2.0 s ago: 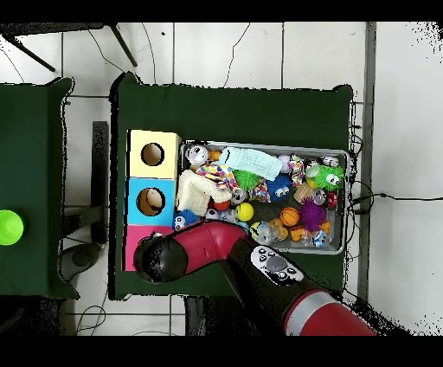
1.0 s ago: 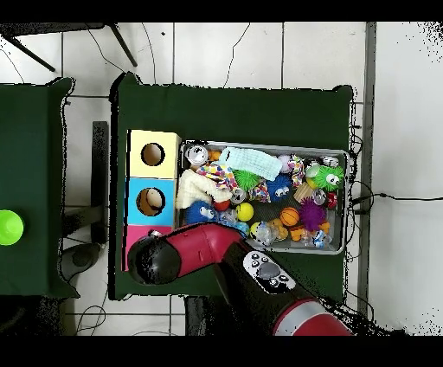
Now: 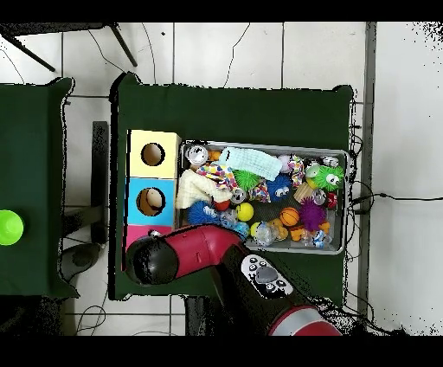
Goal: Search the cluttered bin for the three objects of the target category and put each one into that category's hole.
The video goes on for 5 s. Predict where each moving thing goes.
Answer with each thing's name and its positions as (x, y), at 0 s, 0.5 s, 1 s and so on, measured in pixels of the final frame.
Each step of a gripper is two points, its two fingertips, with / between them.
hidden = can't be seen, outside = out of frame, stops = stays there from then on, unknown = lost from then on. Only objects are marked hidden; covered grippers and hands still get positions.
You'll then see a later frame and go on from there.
gripper: (142, 251)/(150, 239) (153, 240)/(162, 228) (169, 232)/(179, 221) (195, 228)/(206, 217) (236, 214)/(248, 205) (268, 202)/(280, 195) (295, 199)/(308, 191) (305, 202)/(317, 194) (304, 211)/(315, 203) (300, 215)/(311, 207) (291, 218)/(301, 210)

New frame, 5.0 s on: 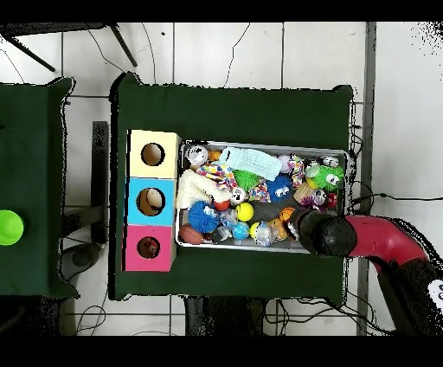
gripper: (288, 219)/(298, 211) (279, 222)/(289, 214) (275, 225)/(285, 217) (277, 229)/(287, 220) (276, 234)/(285, 225) (275, 238)/(284, 229) (274, 238)/(282, 229) (274, 237)/(281, 228) (271, 238)/(279, 228) stops

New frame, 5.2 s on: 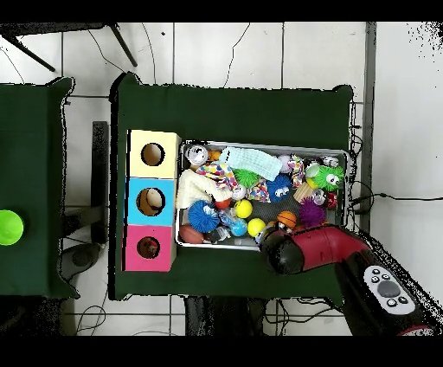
crushed clear plastic bottle: (265, 234) (264, 234) (263, 234) (263, 234) (266, 231) (270, 221) (271, 214) stops
gripper: (269, 237)/(276, 227) (267, 237)/(274, 227) (268, 237)/(274, 227) (268, 237)/(274, 227) (271, 235)/(278, 224) (275, 223)/(282, 213) (276, 214)/(283, 204) (275, 214)/(283, 204) (276, 220)/(283, 210) (276, 226)/(283, 216) (275, 226)/(282, 216)

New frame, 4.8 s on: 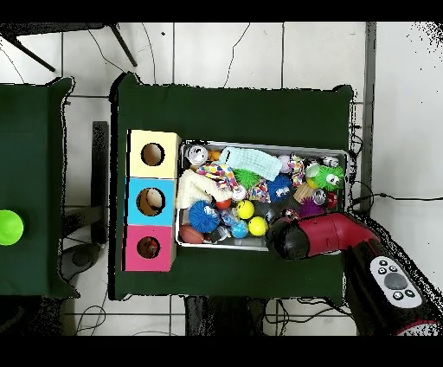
gripper: (276, 226)/(283, 216) (274, 227)/(281, 216) (275, 232)/(282, 221) (280, 239)/(287, 228) (278, 241)/(286, 230) (274, 238)/(282, 229) (273, 238)/(281, 228) (279, 236)/(287, 227) (281, 233)/(289, 224) (282, 231)/(287, 226) (283, 231)/(285, 230)

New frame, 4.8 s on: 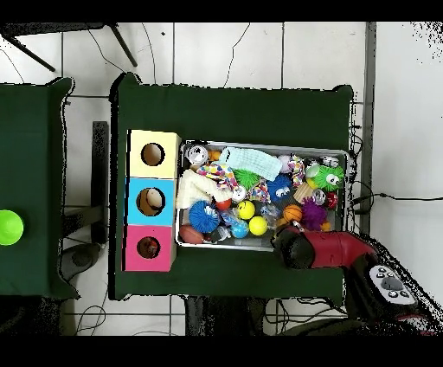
tan plush bear: (282, 228) (281, 232) (273, 233) (262, 227) (247, 224) (205, 232) (160, 242) (130, 250) (123, 253) (125, 252) (138, 246)
gripper: (284, 230)/(285, 228) (281, 235)/(283, 233) (274, 238)/(275, 236) (266, 228)/(267, 226) (247, 227)/(249, 225) (211, 233)/(213, 231) (165, 248)/(166, 245) (130, 253)/(132, 251) (128, 255)/(130, 253) (129, 255)/(131, 253) (141, 248)/(143, 246)

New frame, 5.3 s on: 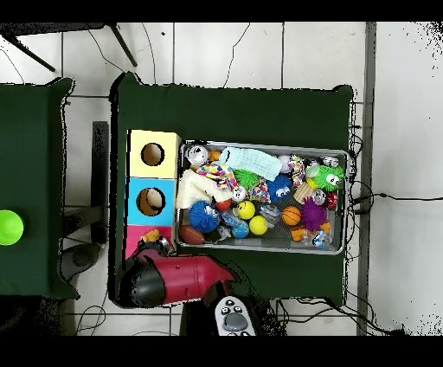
gripper: (155, 243)/(157, 241) (158, 242)/(160, 240) (158, 242)/(160, 240) (158, 242)/(160, 240) (157, 242)/(159, 241) (149, 250)/(151, 249) (147, 250)/(149, 248) (149, 249)/(151, 247) (155, 244)/(157, 243) (158, 242)/(159, 240) (152, 244)/(159, 238)

